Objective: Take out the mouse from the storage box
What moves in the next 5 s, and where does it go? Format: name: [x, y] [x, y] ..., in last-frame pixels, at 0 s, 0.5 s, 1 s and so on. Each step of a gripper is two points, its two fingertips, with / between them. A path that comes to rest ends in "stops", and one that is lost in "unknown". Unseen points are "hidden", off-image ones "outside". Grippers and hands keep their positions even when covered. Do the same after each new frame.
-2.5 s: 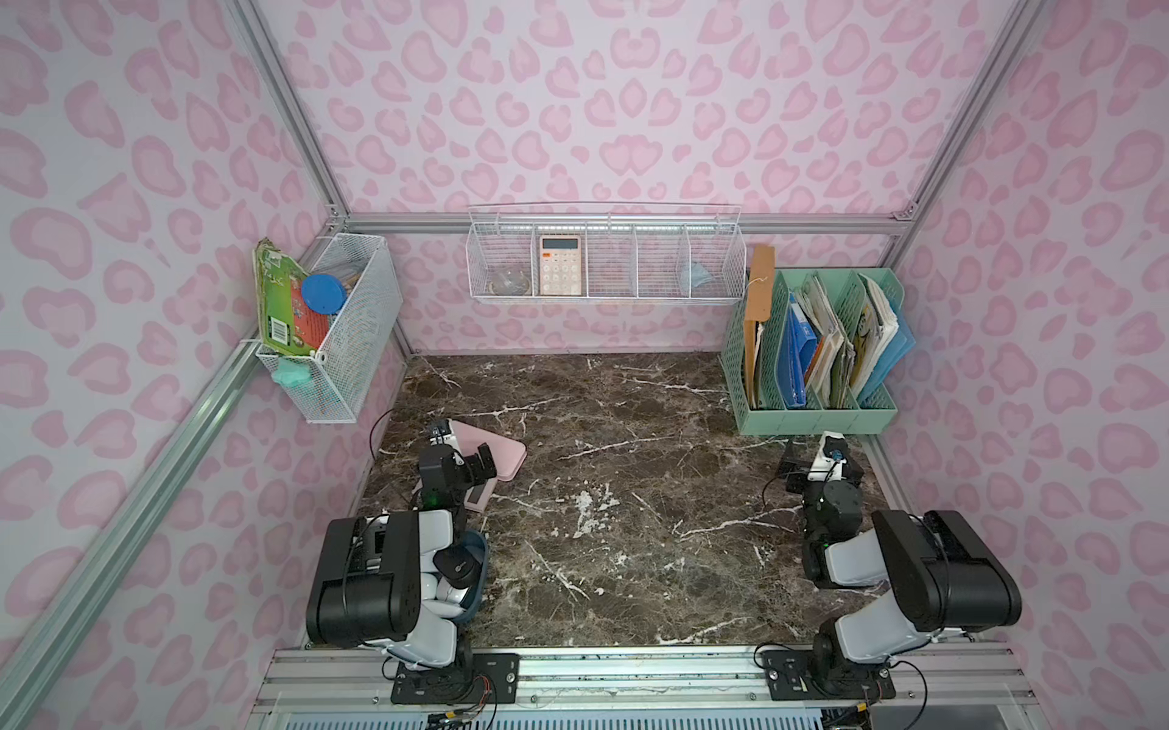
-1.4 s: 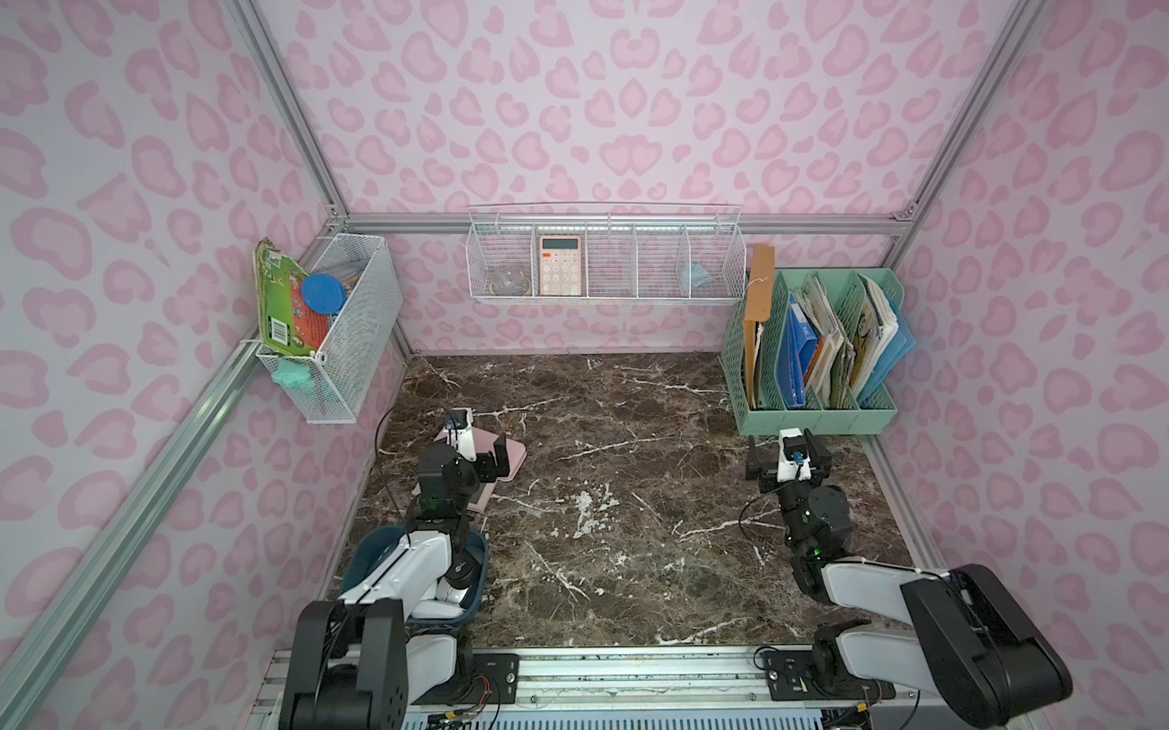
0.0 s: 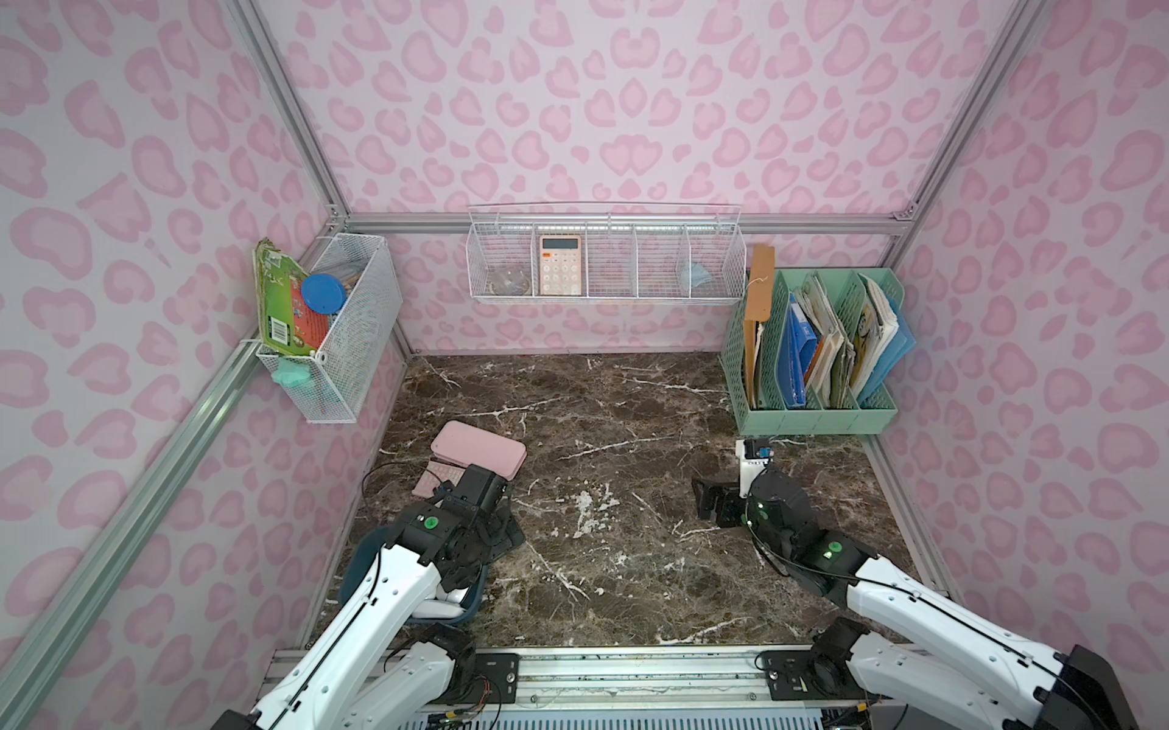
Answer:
teal storage box: [415, 575] [415, 575] [441, 574] [511, 561] [526, 558] [526, 558] [526, 558] [538, 552] [572, 532] [590, 522] [615, 507]
silver mouse: hidden hidden hidden [482, 566] [482, 566] [482, 566] [482, 566] hidden [546, 542] [549, 538] [575, 516]
black mouse: hidden hidden hidden [564, 540] [564, 540] [564, 540] [564, 540] [573, 532] [601, 508] [614, 496] [641, 487]
pale lavender mouse: hidden hidden hidden [522, 544] [522, 544] [522, 544] [522, 544] [533, 538] [563, 519] [579, 509] [606, 494]
white oval mouse: hidden hidden [440, 589] [500, 579] [515, 577] [515, 577] [515, 577] [527, 570] [564, 550] [582, 539] [608, 522]
light grey mouse: [449, 588] [449, 588] [477, 582] [546, 567] [561, 564] [561, 564] [561, 564] [572, 555] [604, 529] [620, 517] [644, 508]
slim white mouse: [438, 608] [438, 608] [464, 605] [539, 591] [555, 588] [555, 588] [555, 588] [567, 579] [603, 553] [621, 540] [644, 529]
robot's left gripper: [464, 567]/[512, 535] [483, 563]/[529, 534] [504, 558]/[550, 533] [582, 537]/[630, 522] [518, 526]/[568, 507] [424, 578]/[471, 539] [443, 579]/[486, 541] [491, 573]/[536, 544] [516, 555]/[560, 529] [523, 540]/[564, 514] [562, 509]/[601, 488]
robot's right gripper: [693, 480]/[737, 477] [660, 505]/[705, 495] [668, 501]/[715, 492] [685, 498]/[733, 493] [667, 513]/[712, 503] [596, 541]/[639, 520] [591, 546]/[634, 526] [621, 537]/[663, 526] [632, 527]/[671, 521] [614, 506]/[646, 502] [645, 502]/[676, 504]

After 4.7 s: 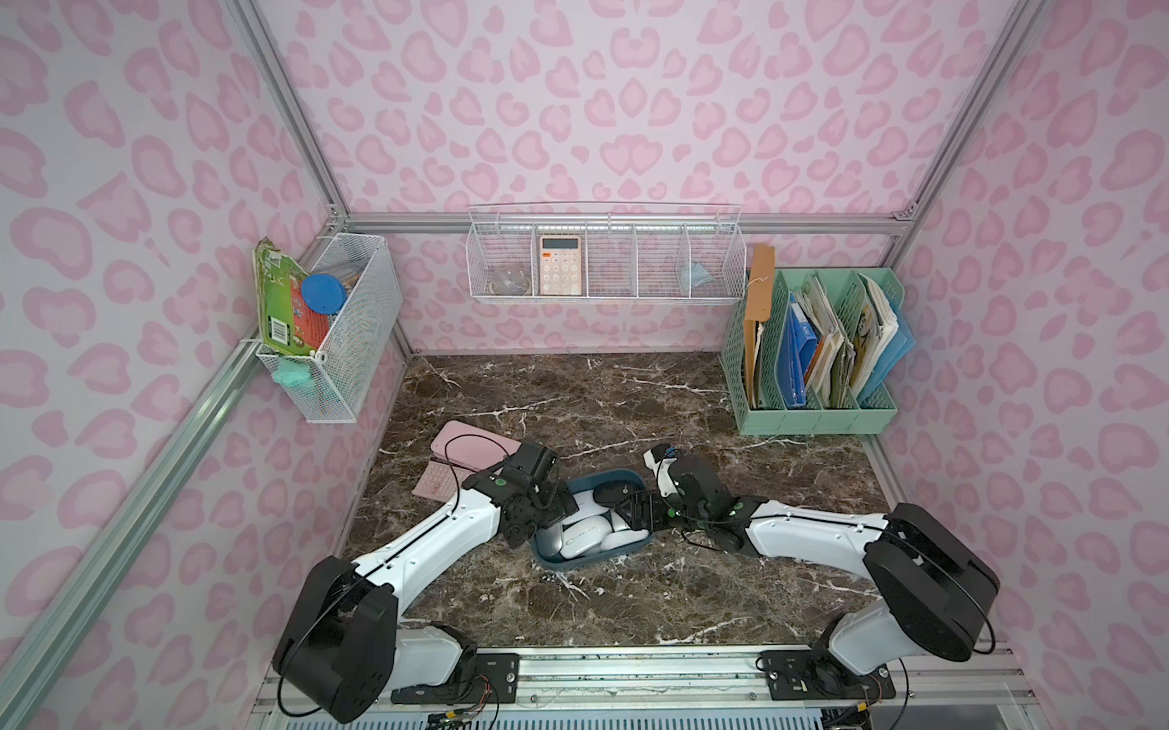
teal storage box: [592, 520] [630, 498] [634, 487] stops
silver mouse: [552, 535] [590, 504] [594, 491] [594, 489] [594, 489] hidden hidden hidden hidden [583, 484] [562, 526]
black mouse: [616, 495] [658, 482] [659, 470] [659, 469] hidden hidden hidden hidden hidden [650, 462] [650, 462]
pale lavender mouse: [581, 507] [623, 485] [626, 476] [626, 474] [626, 474] hidden hidden hidden hidden hidden [617, 471]
white oval mouse: [584, 537] [623, 513] [625, 502] [625, 502] [625, 502] [625, 502] [623, 500] [621, 498] hidden hidden [621, 498]
light grey mouse: [621, 516] [659, 502] [665, 491] [665, 491] hidden hidden hidden hidden hidden hidden [661, 480]
slim white mouse: [623, 538] [658, 522] [661, 511] [661, 511] hidden hidden [661, 511] hidden hidden hidden [658, 502]
robot's left gripper: [533, 531]/[573, 507] [576, 495]/[613, 476] [578, 482]/[615, 461] [524, 500]/[567, 479] [502, 515]/[547, 504] [507, 505]/[550, 496] [507, 504]/[550, 496] [506, 505]/[550, 496] [504, 506]/[548, 496] [488, 503]/[534, 491] [463, 510]/[510, 493]
robot's right gripper: [615, 509]/[646, 505] [654, 494]/[684, 498] [656, 479]/[688, 484] [661, 476]/[701, 475] [585, 498]/[621, 487] [584, 494]/[607, 491] [584, 490]/[602, 490] [580, 487]/[593, 486] [580, 489]/[590, 488] [578, 494]/[589, 492] [557, 538]/[568, 534]

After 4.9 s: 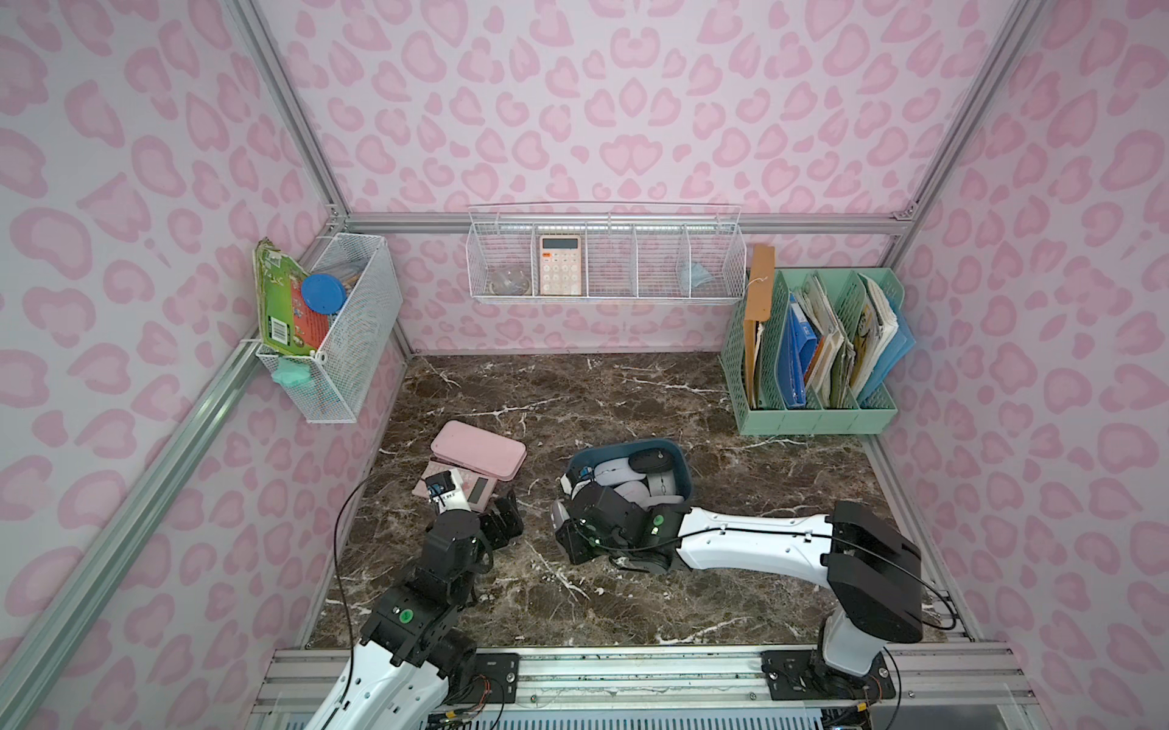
silver mouse: [563, 522] [557, 540] [544, 547] [550, 558] stops
robot's left gripper: [466, 508]/[513, 492] [453, 515]/[500, 495] [452, 516]/[499, 496] [454, 517]/[502, 497] [496, 503]/[542, 491] [591, 478]/[636, 477] [627, 481]/[662, 485] [637, 492]/[663, 498] [646, 495]/[667, 501] [628, 469]/[658, 477] [621, 451]/[661, 465]
robot's right gripper: [558, 534]/[568, 530] [551, 552]/[561, 549] [534, 556]/[547, 552] [538, 550]/[560, 543] [598, 506]/[624, 500] [704, 491]/[731, 489] [713, 504]/[740, 500] stops

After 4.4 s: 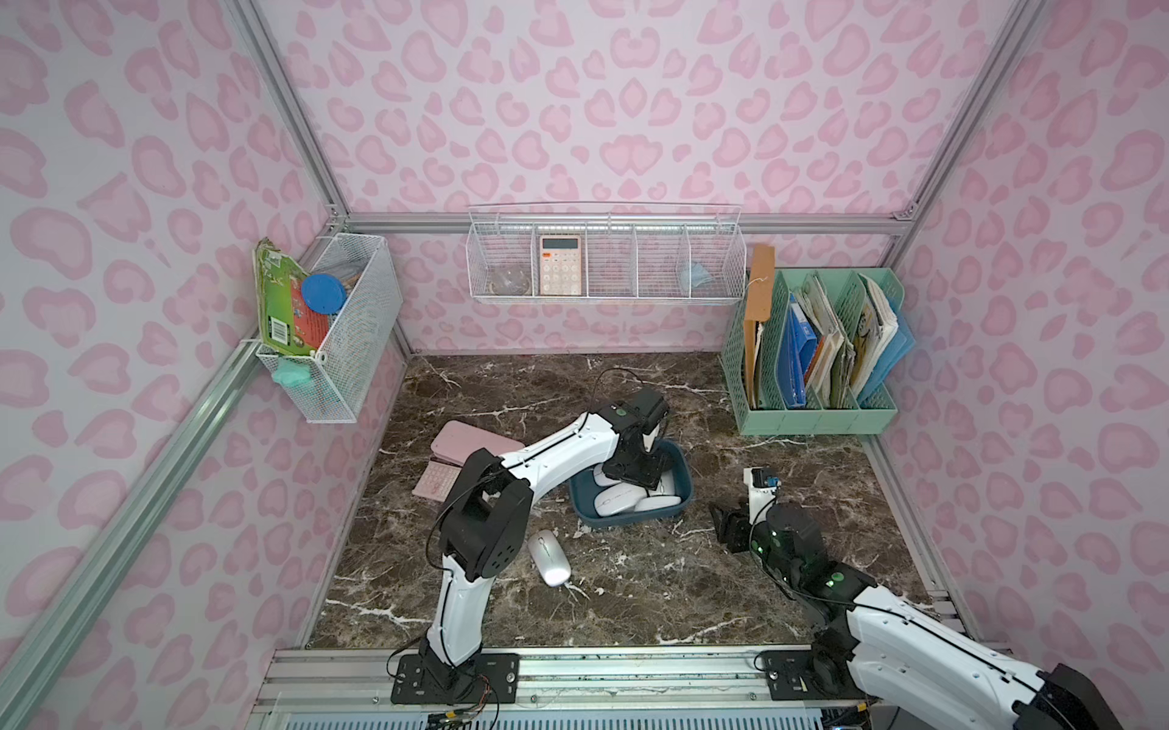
robot's left gripper: [631, 477]/[657, 484] [623, 452]/[662, 465] [629, 456]/[666, 471] [639, 461]/[670, 476] [638, 455]/[673, 474] [640, 461]/[672, 479] [644, 461]/[671, 476] [647, 459]/[659, 465] [642, 456]/[655, 463] [629, 492]/[641, 502] [596, 544]/[609, 554]

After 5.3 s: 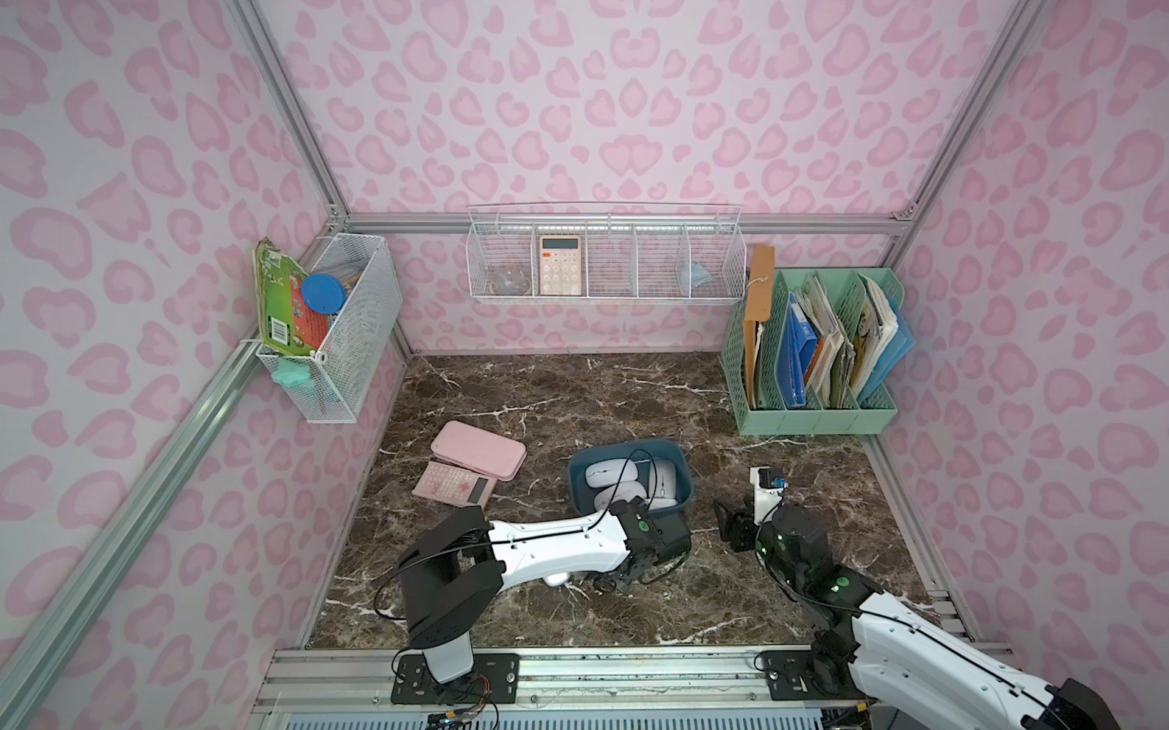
robot's left gripper: [590, 554]/[603, 564] [602, 566]/[618, 581] [609, 561]/[652, 592] [535, 517]/[586, 529] [497, 506]/[549, 508] stops
robot's right gripper: [714, 501]/[743, 498] [715, 501]/[744, 497] [713, 502]/[745, 498] [697, 493]/[733, 486] [620, 506]/[653, 479] [603, 488]/[630, 458] [598, 489]/[627, 456] [606, 487]/[629, 458] [614, 474]/[632, 453] [619, 466]/[637, 447] [626, 463]/[645, 446]

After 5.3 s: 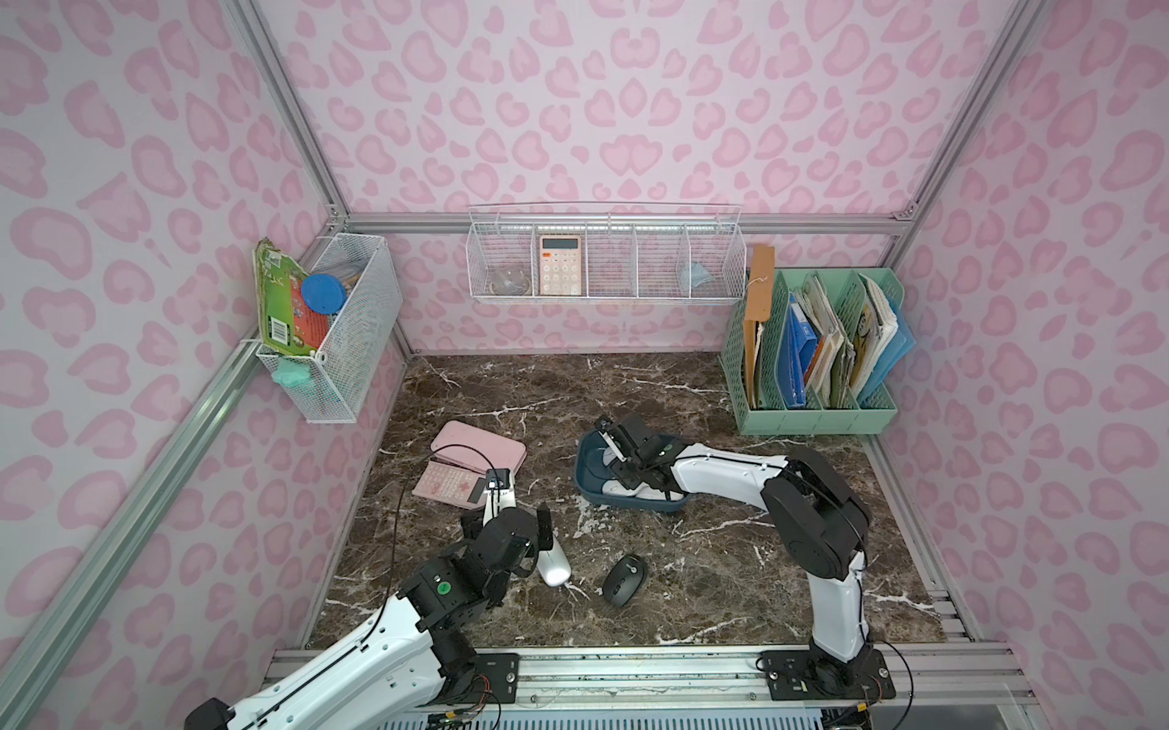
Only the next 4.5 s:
robot's right gripper: [618, 466]/[641, 444] [612, 470]/[635, 442] [608, 482]/[624, 458] [602, 475]/[610, 462] [598, 472]/[603, 464] [619, 483]/[626, 474] [639, 557]/[647, 548] [680, 574]/[691, 569] [684, 569]/[694, 564] [657, 574]/[684, 559]

